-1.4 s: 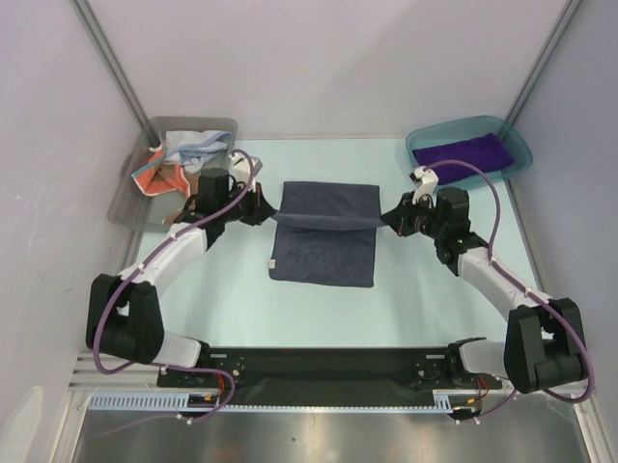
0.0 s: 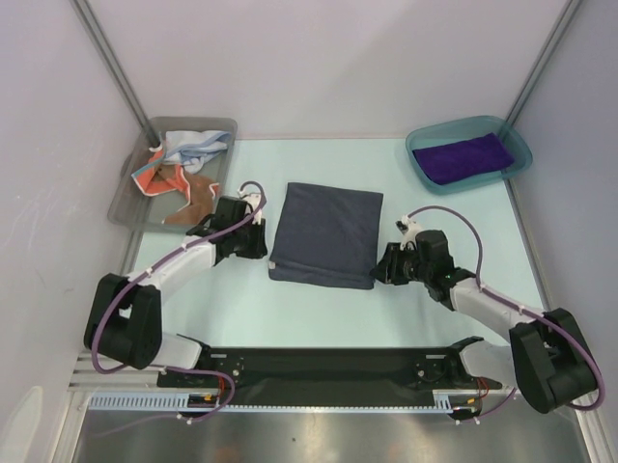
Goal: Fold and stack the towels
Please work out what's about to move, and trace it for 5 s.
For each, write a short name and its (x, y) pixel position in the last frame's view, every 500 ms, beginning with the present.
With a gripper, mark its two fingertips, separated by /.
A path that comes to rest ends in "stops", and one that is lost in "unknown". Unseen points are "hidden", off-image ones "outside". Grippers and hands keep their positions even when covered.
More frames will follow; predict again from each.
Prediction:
robot's left gripper: (261, 251)/(266, 252) (274, 255)/(280, 256) (272, 269)/(275, 269) (265, 260)/(273, 260) (288, 262)/(293, 263) (286, 283)/(290, 283) (270, 263)/(281, 262) (271, 273)/(280, 272) (276, 274)/(276, 274) (275, 270)/(275, 270) (275, 284)/(276, 284)
robot's right gripper: (370, 272)/(376, 272) (369, 265)/(373, 266) (365, 279)/(368, 279) (367, 281)/(370, 280) (350, 268)/(353, 268) (357, 277)/(360, 277) (363, 279)/(366, 279) (361, 277)/(367, 275) (360, 287)/(368, 284) (367, 284)/(367, 284) (364, 276)/(366, 275)

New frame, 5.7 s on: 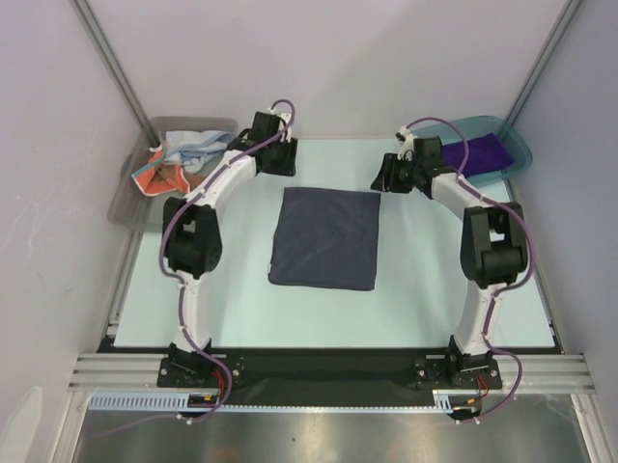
dark gray towel: (326, 238) (326, 238) (326, 238) (326, 238) (329, 219) (332, 185) (343, 208) (351, 248) (337, 276) (334, 253) (334, 253)
robot's left gripper: (281, 171)/(295, 173) (281, 183)/(296, 187) (281, 181)/(294, 185) (284, 187)/(292, 189) (291, 185)/(291, 185) (282, 147)/(282, 147) (275, 131)/(275, 131) (274, 197)/(274, 197) (288, 213)/(288, 213) (275, 172)/(289, 174) (271, 253)/(285, 254)
robot's right gripper: (372, 187)/(382, 188) (371, 194)/(382, 194) (376, 196)/(380, 196) (373, 195)/(377, 195) (377, 193)/(377, 193) (388, 150)/(388, 150) (414, 120)/(414, 120) (425, 198)/(425, 198) (382, 210)/(382, 210) (382, 170)/(392, 172) (386, 234)/(394, 237)

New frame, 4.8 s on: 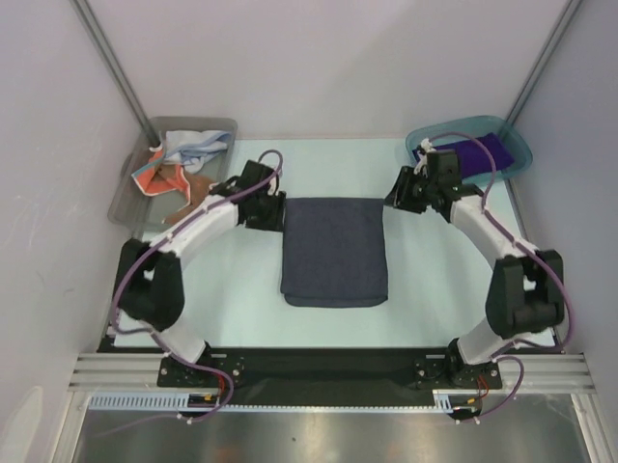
robot's left gripper: (266, 228)/(281, 229) (274, 281)/(283, 281) (272, 282)/(282, 281) (277, 286)/(284, 285) (280, 285)/(280, 285) (280, 283)/(285, 282) (279, 287)/(286, 286) (283, 287)/(283, 287) (284, 279)/(284, 279) (278, 300)/(278, 300) (277, 299)/(277, 299)
robot's right gripper: (385, 203)/(394, 205) (383, 282)/(390, 284) (384, 285)/(386, 285) (384, 283)/(386, 283) (385, 283)/(385, 283) (385, 282)/(385, 282) (385, 281)/(385, 281) (385, 282)/(385, 282) (387, 280)/(387, 280) (389, 291)/(389, 291) (387, 297)/(387, 297)

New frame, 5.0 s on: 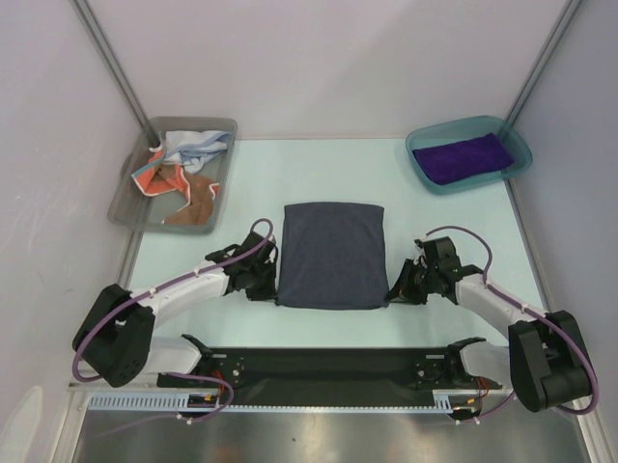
robot's left gripper: (276, 299)/(276, 299) (273, 272)/(283, 272) (288, 224)/(296, 225) (283, 211)/(292, 211) (289, 207)/(289, 207) (283, 203)/(293, 204) (282, 199)/(294, 202) (286, 197)/(298, 202) (287, 201)/(294, 204) (290, 202)/(290, 202) (289, 199)/(289, 199)
robot's right gripper: (386, 298)/(387, 298) (388, 284)/(391, 285) (373, 295)/(376, 296) (374, 297)/(376, 297) (376, 298)/(377, 298) (372, 267)/(380, 269) (366, 208)/(378, 206) (377, 210)/(387, 206) (378, 211)/(381, 209) (383, 207)/(383, 207) (380, 199)/(385, 196)

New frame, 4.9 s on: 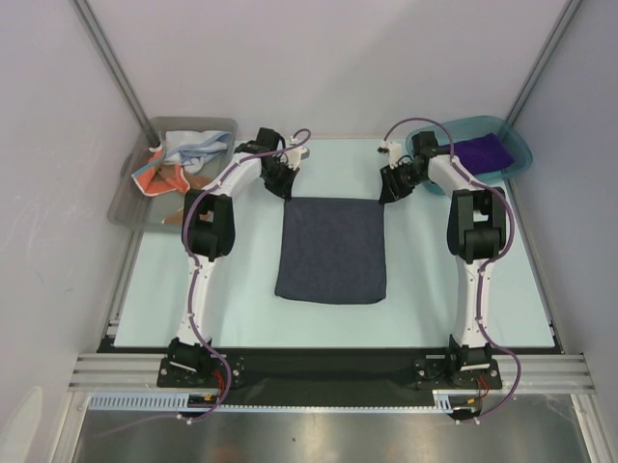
dark gray towel: (332, 251) (332, 250) (330, 242) (328, 237) (327, 242) (326, 250) (325, 257) stops
robot's left gripper: (290, 199)/(290, 199) (289, 199)/(289, 199) (285, 192)/(285, 192) (285, 178)/(285, 178) (278, 199)/(278, 199) (274, 224)/(274, 224) (274, 241)/(274, 241) (273, 254)/(273, 254) (271, 259)/(271, 259) (263, 265)/(271, 269) (277, 251)/(288, 254)
robot's right gripper: (381, 202)/(385, 200) (378, 203)/(382, 200) (381, 198)/(381, 198) (384, 191)/(384, 191) (379, 204)/(379, 204) (378, 232)/(378, 232) (381, 246)/(381, 246) (381, 259)/(381, 259) (381, 268)/(381, 268) (377, 277)/(382, 277) (371, 262)/(376, 262)

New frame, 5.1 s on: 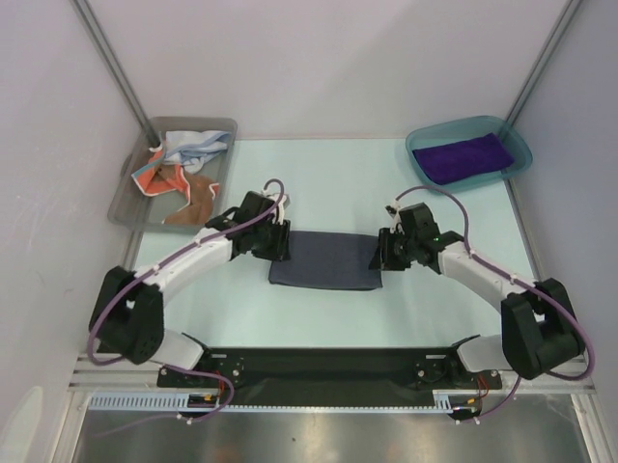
dark gray towel: (326, 260) (326, 260) (326, 260) (328, 261) (341, 240) (357, 217) (373, 202) (388, 188) (412, 170) (435, 158) (443, 150)
robot's left gripper: (278, 256)/(289, 258) (264, 255)/(278, 255) (269, 256)/(279, 256) (278, 263)/(280, 262) (280, 253)/(291, 249) (269, 242)/(282, 239) (269, 241)/(282, 238) (270, 242)/(281, 239) (270, 242)/(282, 240) (274, 239)/(287, 237) (277, 230)/(290, 227)
robot's right gripper: (370, 267)/(375, 267) (370, 265)/(386, 267) (365, 258)/(377, 259) (374, 256)/(374, 256) (373, 217)/(373, 217) (388, 186)/(388, 186) (402, 186)/(402, 186) (414, 166)/(414, 166) (443, 138)/(443, 138) (479, 134)/(479, 134) (493, 124)/(493, 124)

